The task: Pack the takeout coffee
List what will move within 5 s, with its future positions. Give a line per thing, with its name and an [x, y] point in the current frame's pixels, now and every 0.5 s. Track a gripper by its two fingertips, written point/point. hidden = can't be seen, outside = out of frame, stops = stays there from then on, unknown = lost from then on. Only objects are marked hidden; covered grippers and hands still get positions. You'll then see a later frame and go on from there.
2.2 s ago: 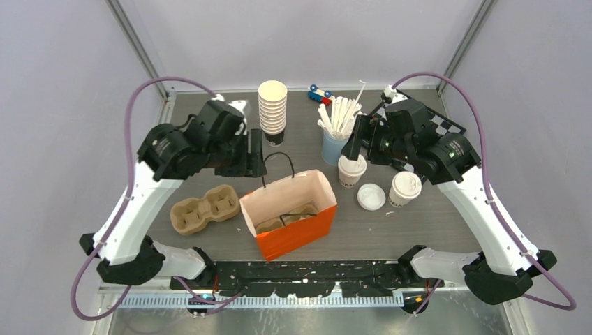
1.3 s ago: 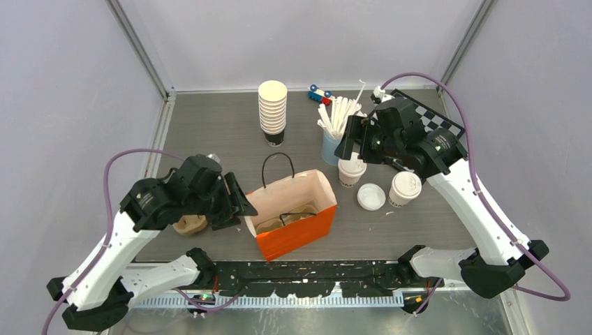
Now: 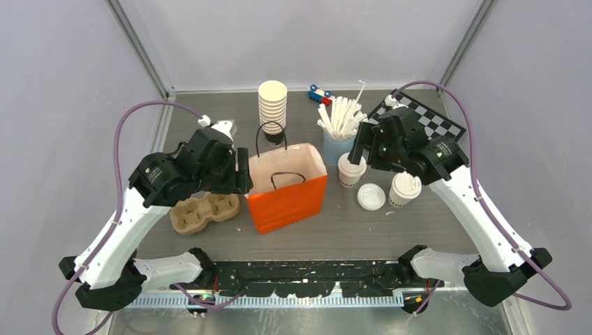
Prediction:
white lidded coffee cup: [404, 189] [404, 189] [404, 189] [404, 189] [404, 189] [404, 189] [405, 189] [411, 173] [391, 145] [351, 136] [304, 166]
robot's left gripper: [229, 183]/[251, 183] [217, 188]/[241, 187] [221, 194]/[244, 192] [221, 193]/[244, 191] [221, 193]/[244, 191] [222, 192]/[245, 190] [222, 192]/[244, 190] [220, 188]/[242, 185] [230, 187]/[248, 185] [247, 182]/[248, 182] [259, 187]/[259, 187]
robot's right gripper: [351, 157]/[379, 162] [374, 156]/[402, 165] [394, 171]/[421, 183] [394, 177]/[421, 190] [395, 180]/[421, 191] [395, 179]/[420, 191] [396, 179]/[419, 189] [406, 163]/[430, 173] [401, 132]/[429, 140] [345, 134]/[369, 130] [304, 178]/[323, 162]

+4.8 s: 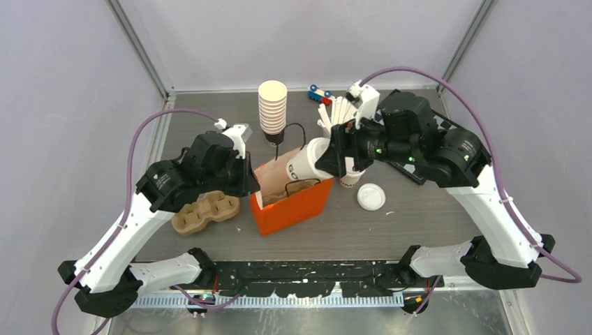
orange paper bag: [290, 192] [289, 196] [289, 199] [295, 199] [300, 193] [300, 193] [299, 194] [301, 193] [302, 204] [302, 210] [298, 209]
white lidded coffee cup: [311, 160] [290, 180] [290, 199] [293, 200] [301, 196] [305, 197] [306, 196] hidden hidden hidden hidden
brown cardboard cup carrier: [290, 197] [289, 199] [288, 197] [298, 198] [303, 194] [303, 194] [303, 193] [300, 196] hidden hidden hidden
robot's left gripper: [258, 186]/[259, 186] [252, 188]/[252, 188] [250, 188]/[253, 189] [262, 176]/[265, 176] [256, 175]/[265, 176] [249, 165]/[264, 165] [263, 168]/[266, 168] [260, 184]/[260, 184] [252, 192]/[266, 193] [251, 214]/[264, 213] [254, 213]/[260, 213]
robot's right gripper: [317, 164]/[337, 152] [290, 187]/[308, 167] [289, 210]/[305, 187] [291, 207]/[308, 184] [304, 205]/[320, 181] [306, 207]/[321, 182] [310, 210]/[323, 184] [304, 205]/[312, 177] [301, 223]/[304, 195] [301, 226]/[304, 198] [293, 225]/[297, 198]

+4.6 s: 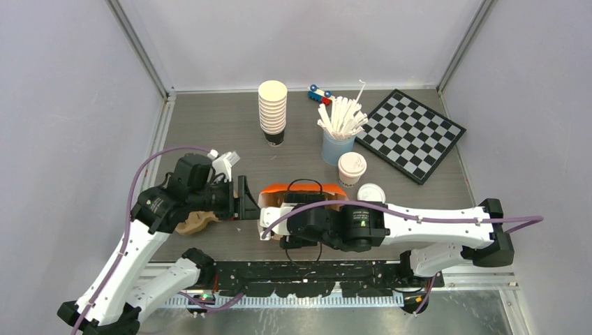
orange paper bag: [302, 211] [297, 208] [292, 201] [288, 195] stops
robot's left gripper: [251, 216]/[264, 215] [257, 211]/[259, 212] [251, 199]/[252, 200] [250, 202]/[251, 203] [242, 204]/[253, 208] [239, 218]/[251, 219] [244, 218]/[248, 218] [244, 216]/[245, 216] [247, 217]/[247, 217] stops
robot's right gripper: [298, 226]/[301, 198] [294, 226]/[297, 199] [292, 219]/[296, 193] [295, 207]/[299, 180] [295, 212]/[296, 186] [290, 217]/[290, 191] [287, 217]/[286, 192] [301, 205]/[299, 181] stops

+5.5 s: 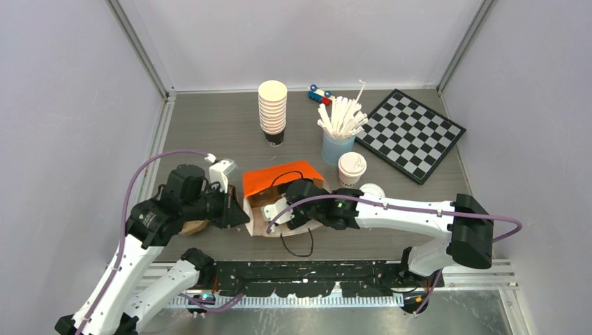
robot's right gripper: [302, 202]/[296, 180] [300, 200]/[295, 178] [301, 199]/[296, 177] [302, 199]/[297, 176] [302, 198]/[297, 176] [302, 198]/[298, 176] [303, 197]/[299, 174] [308, 202]/[303, 176] [311, 203]/[306, 177] [313, 206]/[309, 180] [311, 215]/[307, 191]

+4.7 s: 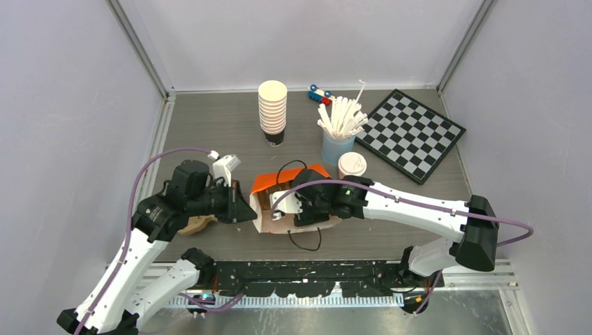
robot's right gripper: [313, 209]/[309, 185] [307, 212]/[304, 188] [308, 211]/[309, 184] [314, 191]/[327, 164] [337, 153]/[363, 136] [355, 156]/[382, 149] [344, 165]/[368, 156] [343, 169]/[366, 158] [342, 169]/[363, 159] [344, 170]/[363, 159] [349, 175]/[369, 164]

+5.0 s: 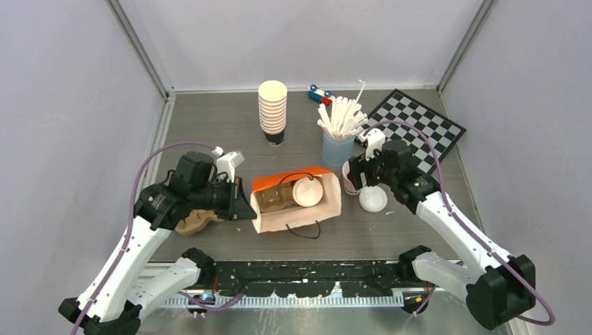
white lidded coffee cup: [354, 177] [353, 161] [364, 158] [338, 171] [312, 185] [290, 196] [277, 203] stops
robot's left gripper: [256, 215]/[256, 215] [258, 213]/[258, 213] [260, 208]/[261, 208] [261, 207]/[262, 207] [260, 206]/[261, 206] [253, 200]/[257, 201] [243, 206]/[254, 204] [254, 196]/[257, 196] [253, 187]/[262, 186] [245, 209]/[255, 207] [246, 212]/[254, 211]
robot's right gripper: [350, 175]/[369, 165] [351, 163]/[372, 150] [361, 163]/[383, 144] [346, 171]/[363, 149] [311, 193]/[320, 167] [290, 210]/[295, 181] [278, 215]/[283, 186] [276, 216]/[279, 188] [274, 217]/[277, 190] [280, 221]/[282, 194] [279, 220]/[279, 194]

